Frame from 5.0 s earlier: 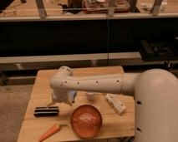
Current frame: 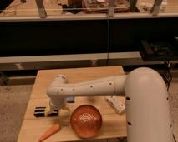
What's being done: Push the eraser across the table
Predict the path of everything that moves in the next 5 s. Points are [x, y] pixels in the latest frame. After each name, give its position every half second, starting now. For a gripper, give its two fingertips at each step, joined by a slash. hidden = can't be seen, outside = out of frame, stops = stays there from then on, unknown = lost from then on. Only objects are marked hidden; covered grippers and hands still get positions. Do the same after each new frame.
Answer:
robot's right gripper: [66, 110]/[46, 115] [66, 111]/[46, 116] [66, 111]/[46, 117] [66, 111]/[46, 117] [66, 112]/[46, 118] [65, 112]/[46, 118] [65, 112]/[46, 119] [65, 112]/[46, 120] [65, 112]/[46, 120] stops

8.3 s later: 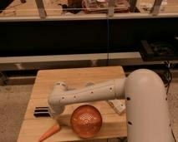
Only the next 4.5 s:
black eraser with white stripes: [46, 112] [46, 112] [46, 112] [45, 111] [44, 111] [42, 110] [40, 109] [38, 108] [34, 106] [32, 105]
robot's right gripper: [57, 115]/[51, 118] [55, 115]/[54, 116] [57, 114]/[56, 115] [57, 114]/[56, 115] [56, 114]/[55, 114] [53, 114]/[51, 115] [50, 113]/[49, 113] [48, 112]/[47, 113] [43, 111]/[42, 111] [41, 109]/[40, 109]

